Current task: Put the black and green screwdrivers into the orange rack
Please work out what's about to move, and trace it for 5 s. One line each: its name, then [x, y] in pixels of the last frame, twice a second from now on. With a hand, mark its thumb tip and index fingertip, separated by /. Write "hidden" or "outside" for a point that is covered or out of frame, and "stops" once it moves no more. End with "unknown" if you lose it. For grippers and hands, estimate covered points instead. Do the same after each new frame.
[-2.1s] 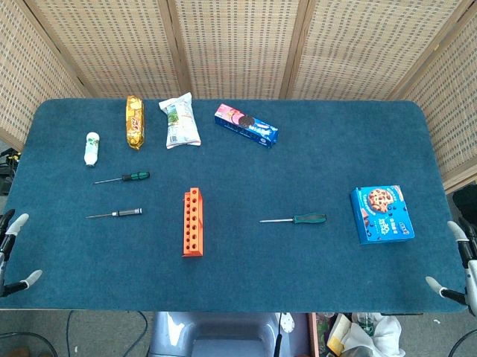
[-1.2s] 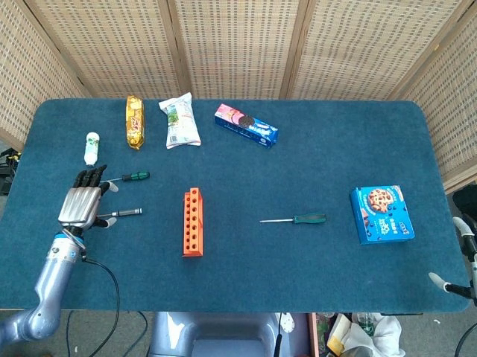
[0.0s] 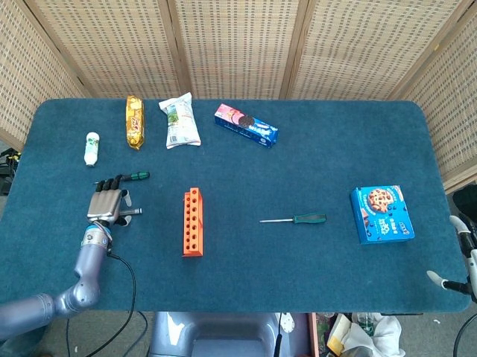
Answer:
black and silver screwdriver: [119, 213] [119, 213] [119, 214] [120, 212] [125, 205] [151, 215] [178, 231] [190, 238] stops
left robot hand: [130, 216]/[130, 205] [133, 216]/[133, 205] [134, 216]/[134, 207] [135, 213]/[134, 206] [138, 208]/[138, 200] [159, 219]/[160, 210] [182, 236]/[183, 226] [193, 244]/[194, 233] stops

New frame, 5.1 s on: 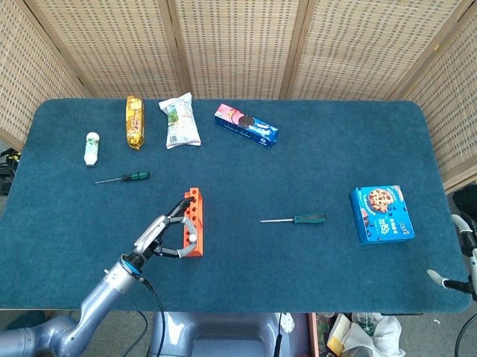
left robot hand: [195, 244]/[195, 234] [194, 244]/[195, 234] [195, 244]/[195, 234] [193, 243]/[197, 227] [191, 248]/[195, 207] [169, 234]/[184, 197] [161, 234]/[192, 212] [169, 241]/[204, 223] [179, 248]/[215, 232] [180, 240]/[206, 211] [142, 206]/[142, 181]

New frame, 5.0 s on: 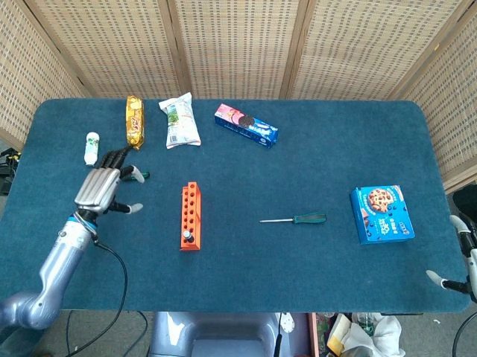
green and black screwdriver: [127, 178] [127, 178] [127, 178] [127, 178] [129, 177] [129, 177] [130, 175] [136, 169] [143, 164] [160, 166] [186, 177]
left robot hand: [142, 206]/[142, 181] [123, 179]/[121, 162] [127, 174]/[126, 163] [134, 177]/[134, 167] [139, 179]/[138, 168] [142, 180]/[140, 168] [142, 178]/[141, 167] [147, 171]/[147, 161] [153, 165]/[154, 154] [168, 169]/[169, 156] [192, 181]/[194, 169]
right robot hand: [428, 271]/[451, 216] [434, 268]/[459, 215] [439, 266]/[466, 213] [438, 265]/[465, 212] [437, 264]/[464, 212] [439, 264]/[466, 211] [439, 263]/[467, 211] [437, 264]/[464, 212] stops

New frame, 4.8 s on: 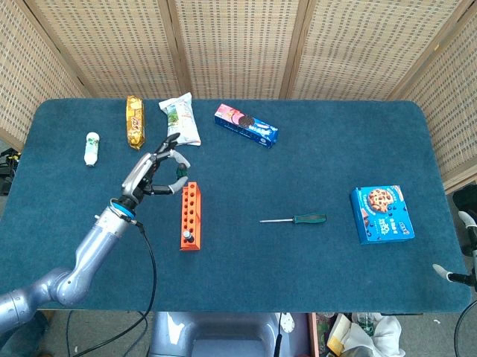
green and black screwdriver: [181, 174] [195, 181] [192, 182] [187, 181] [189, 183] [189, 193] [190, 199] [189, 199] [186, 193] [186, 190] [186, 189]
left robot hand: [186, 178]/[189, 166] [200, 186]/[202, 174] [197, 187]/[200, 176] [192, 186]/[195, 175] [193, 187]/[196, 177] [192, 196]/[195, 185] [193, 203]/[197, 193] [192, 202]/[195, 192] [183, 193]/[196, 177] [172, 187]/[182, 156] [158, 170]/[177, 143]

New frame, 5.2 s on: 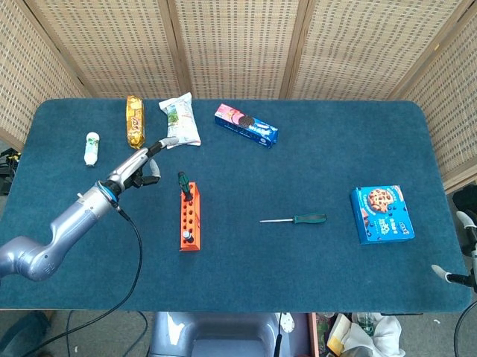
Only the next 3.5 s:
green and black screwdriver: [186, 189] [186, 189] [186, 190] [189, 191] [190, 195] [192, 199] stops
left robot hand: [152, 161]/[177, 140] [165, 164]/[192, 168] [173, 170]/[200, 174] [175, 177]/[200, 184] [173, 183]/[199, 191] [172, 190]/[198, 199] [163, 190]/[189, 201] [154, 190]/[177, 202]

